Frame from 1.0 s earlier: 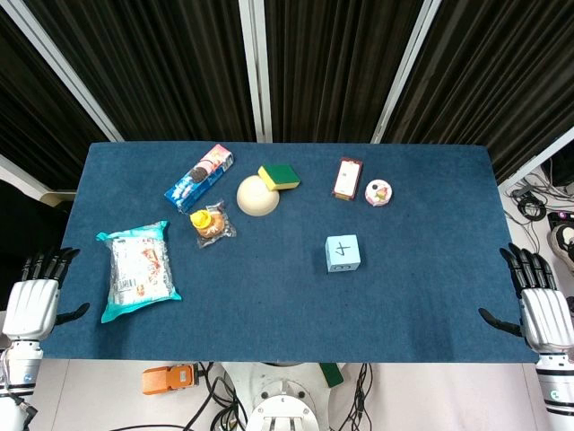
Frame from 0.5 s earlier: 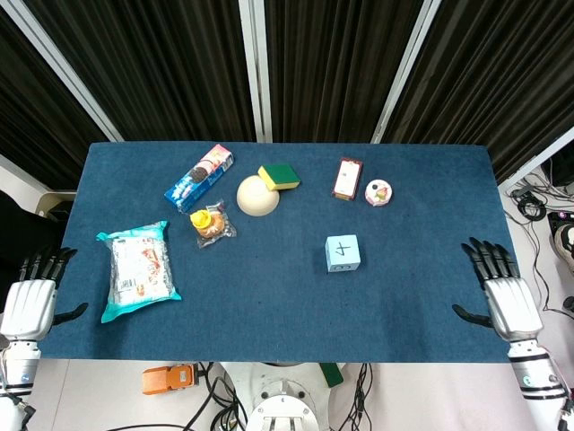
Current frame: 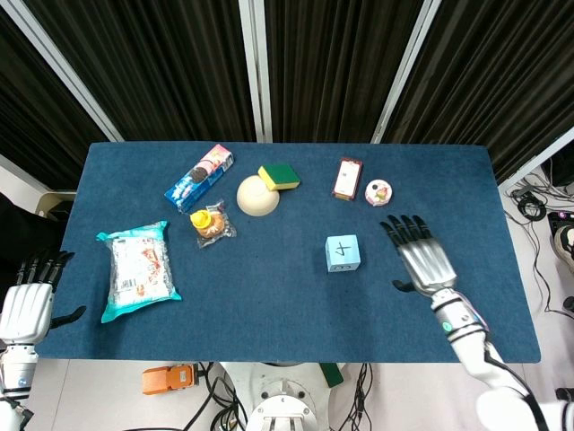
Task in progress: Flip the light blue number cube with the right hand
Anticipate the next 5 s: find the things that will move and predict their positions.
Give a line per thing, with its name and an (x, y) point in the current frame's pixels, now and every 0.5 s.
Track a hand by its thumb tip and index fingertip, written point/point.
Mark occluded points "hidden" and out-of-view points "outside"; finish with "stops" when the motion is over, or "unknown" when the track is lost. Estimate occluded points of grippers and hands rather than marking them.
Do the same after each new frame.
right robot hand: (393, 282)/(380, 223) (342, 279)/(320, 225) (339, 274)/(323, 229) (332, 271)/(324, 230) (334, 264)/(334, 229) (341, 264)/(343, 231) (342, 274)/(342, 233) (350, 280)/(347, 223) (345, 279)/(340, 222) (342, 276)/(339, 227) (334, 274)/(334, 235)

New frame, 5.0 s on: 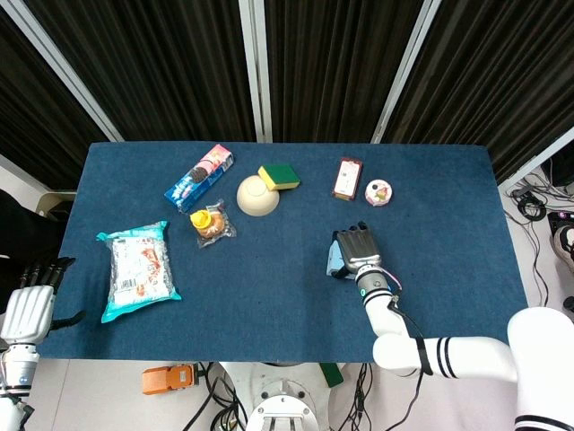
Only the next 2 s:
light blue number cube: (345, 259) (330, 253) (348, 252) (347, 254) (355, 256)
right robot hand: (334, 274)/(334, 235) (323, 270)/(321, 235) (342, 266)/(342, 232) (342, 268)/(343, 232) (349, 270)/(351, 226)

